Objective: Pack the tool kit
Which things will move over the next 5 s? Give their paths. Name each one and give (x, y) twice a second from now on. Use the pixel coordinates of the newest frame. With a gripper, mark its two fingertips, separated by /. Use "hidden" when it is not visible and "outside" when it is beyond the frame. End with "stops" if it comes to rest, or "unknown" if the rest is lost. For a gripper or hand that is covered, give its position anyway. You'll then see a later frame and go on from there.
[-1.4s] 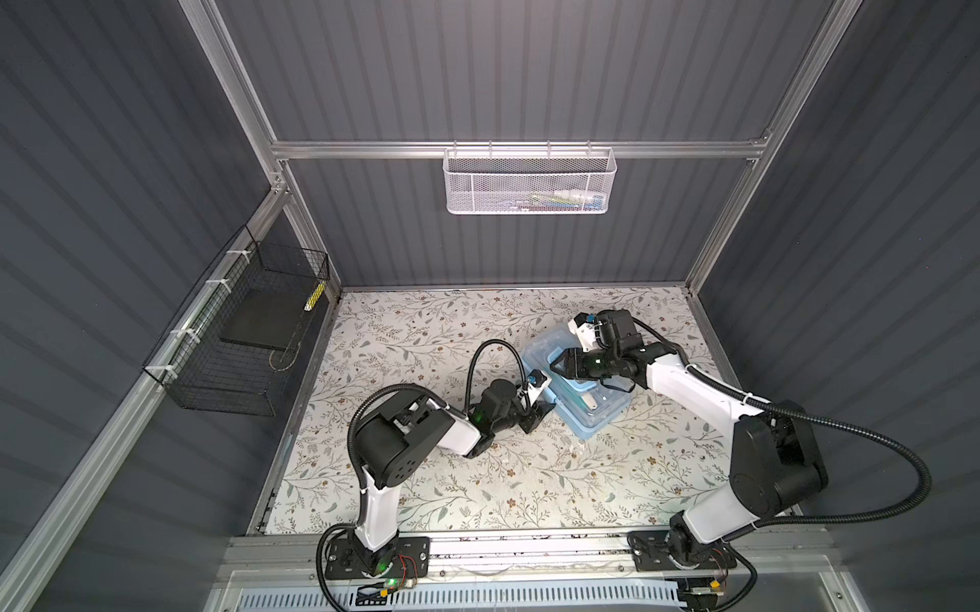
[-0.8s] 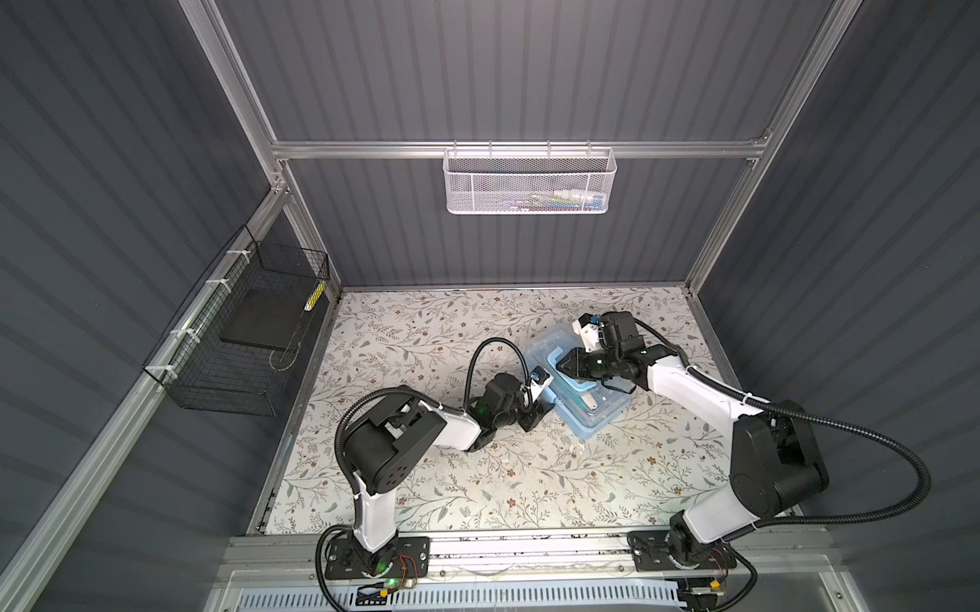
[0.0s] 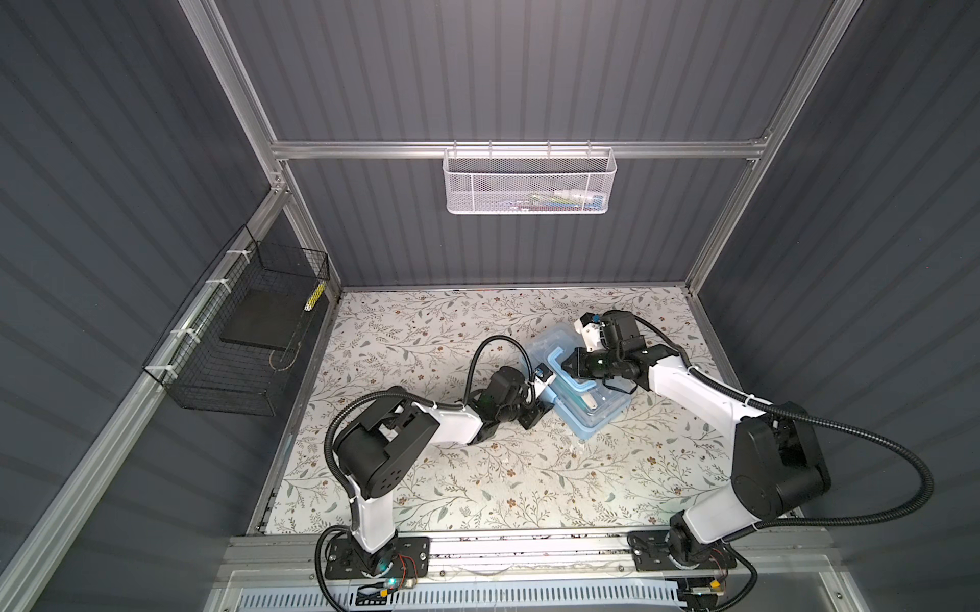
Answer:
robot's left gripper: (541, 393)/(553, 406) (540, 393)/(552, 406) (539, 392)/(551, 405) (539, 392)/(551, 405) (542, 391)/(553, 404) (548, 388)/(560, 401) (549, 388)/(560, 401) (546, 383)/(563, 402) (537, 374)/(559, 397) (526, 378)/(551, 400) (503, 367)/(536, 388)

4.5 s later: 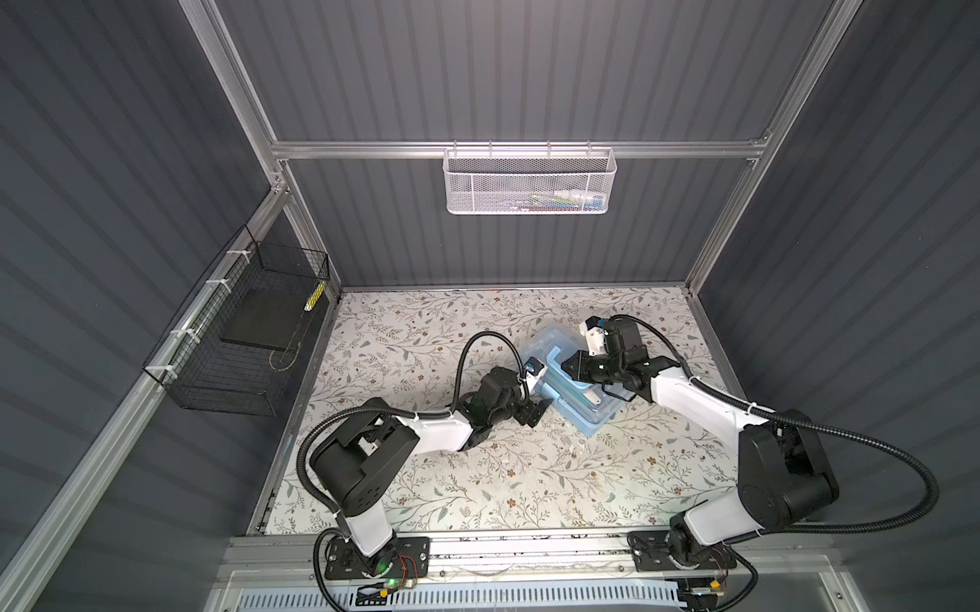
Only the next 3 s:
robot's left gripper: (526, 378)/(551, 400) (503, 367)/(536, 388) (472, 365)/(509, 380) (399, 375)/(439, 373) (369, 386)/(408, 380) (377, 381)/(414, 378) (375, 377)/(411, 373)
robot's right gripper: (562, 366)/(565, 366) (557, 367)/(569, 368) (564, 350)/(595, 351) (633, 365)/(674, 365) (641, 363)/(681, 369) stops

